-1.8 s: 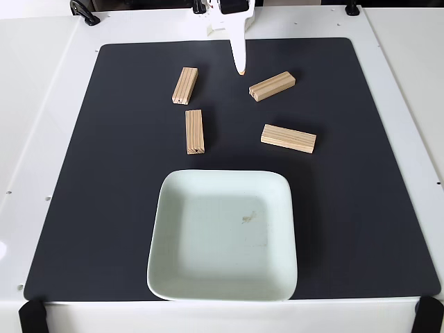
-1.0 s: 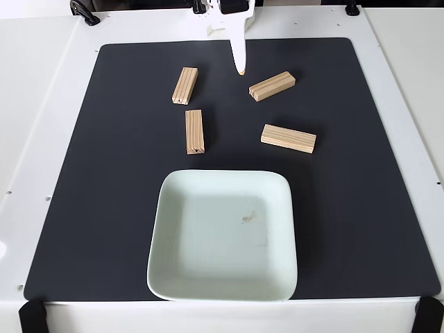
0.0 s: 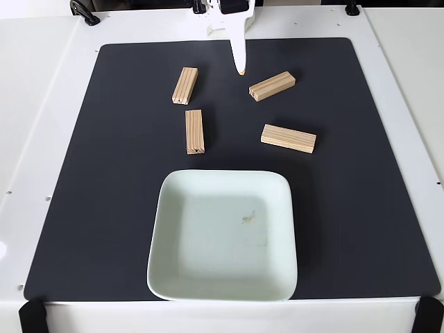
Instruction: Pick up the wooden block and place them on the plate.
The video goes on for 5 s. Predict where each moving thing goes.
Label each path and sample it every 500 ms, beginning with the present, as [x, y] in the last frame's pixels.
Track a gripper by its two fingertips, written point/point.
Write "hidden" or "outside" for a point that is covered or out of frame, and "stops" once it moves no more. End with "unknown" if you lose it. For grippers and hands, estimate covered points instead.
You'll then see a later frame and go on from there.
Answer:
gripper: [242, 74]/[242, 74] [242, 74]/[242, 74] [244, 73]/[244, 73] [244, 73]/[244, 73] [244, 73]/[244, 73] [244, 55]/[244, 55] outside outside [190, 21]/[190, 21] [181, 30]/[186, 31] [177, 63]/[202, 67]

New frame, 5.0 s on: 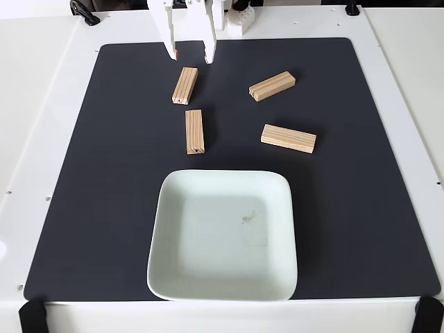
wooden block: [185, 86] [185, 86] [185, 86] [185, 86] [185, 86] [186, 87] [186, 87] [189, 70] [216, 96] [228, 165] [221, 241]
gripper: [177, 63]/[202, 67] [179, 68]/[203, 71] [177, 82]/[200, 85] [175, 90]/[198, 93] [177, 92]/[200, 95] [177, 95]/[199, 98] [178, 94]/[186, 96] [172, 86]/[181, 88] [216, 79]/[224, 79] [227, 195]/[231, 198] [218, 243]/[219, 248]

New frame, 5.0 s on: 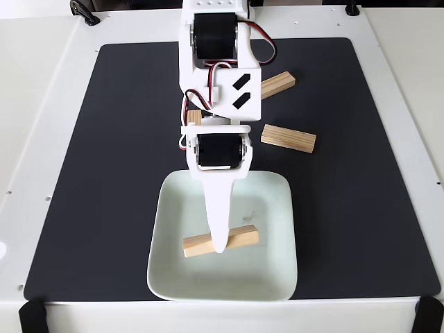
wooden block: [221, 241] [226, 241] [232, 239] [233, 262] [231, 269] [230, 264] stops
gripper: [218, 243]/[219, 248] [211, 243]/[210, 248] [237, 240]/[237, 245] [231, 241]/[231, 249] [226, 229]/[226, 233] [220, 106]/[220, 106] [218, 61]/[218, 61] [214, 57]/[214, 57] [253, 53]/[253, 53] [282, 65]/[282, 65] [272, 55]/[272, 55]

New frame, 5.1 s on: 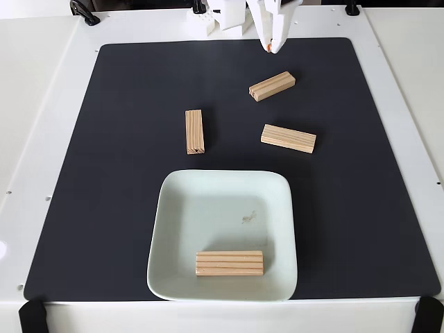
wooden block: [272, 86] [272, 86] [272, 86] [272, 86] [272, 86] [272, 86] [276, 87] [262, 110] [241, 171] [225, 223] [212, 223]
gripper: [271, 53]/[273, 54] [256, 69]/[273, 75] [265, 78]/[282, 87] [266, 86]/[282, 96] [265, 89]/[281, 99] [267, 92]/[280, 101] [273, 91]/[279, 95] [275, 83]/[281, 83] [228, 195]/[228, 199] [224, 223]/[224, 228] [212, 223]/[212, 228]

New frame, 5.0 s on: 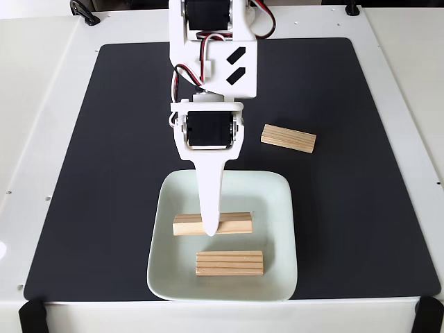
wooden block: [212, 223] [211, 261] [210, 273] stops
gripper: [212, 223]/[212, 228] [212, 224]/[209, 246] [211, 190]/[210, 208] [244, 103]/[245, 104] [315, 62]/[315, 63] [307, 86]/[307, 86] [290, 88]/[285, 105] [290, 100]/[279, 125] [293, 119]/[284, 145] [290, 123]/[280, 151] [290, 132]/[282, 160]

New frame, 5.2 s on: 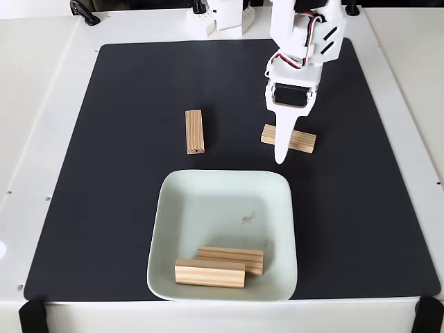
wooden block: [289, 139] [289, 139] [289, 139] [285, 108] [253, 79] [217, 121] [222, 158] [226, 196] [229, 223] [230, 231] [230, 231]
gripper: [291, 133]/[282, 160] [289, 135]/[281, 164] [288, 137]/[286, 146] [298, 117]/[297, 124] [232, 66]/[231, 66] [206, 162]/[204, 166] [228, 211]/[228, 217] [228, 217]/[228, 223] [229, 218]/[227, 225] [229, 210]/[218, 244] [224, 105]/[224, 106]

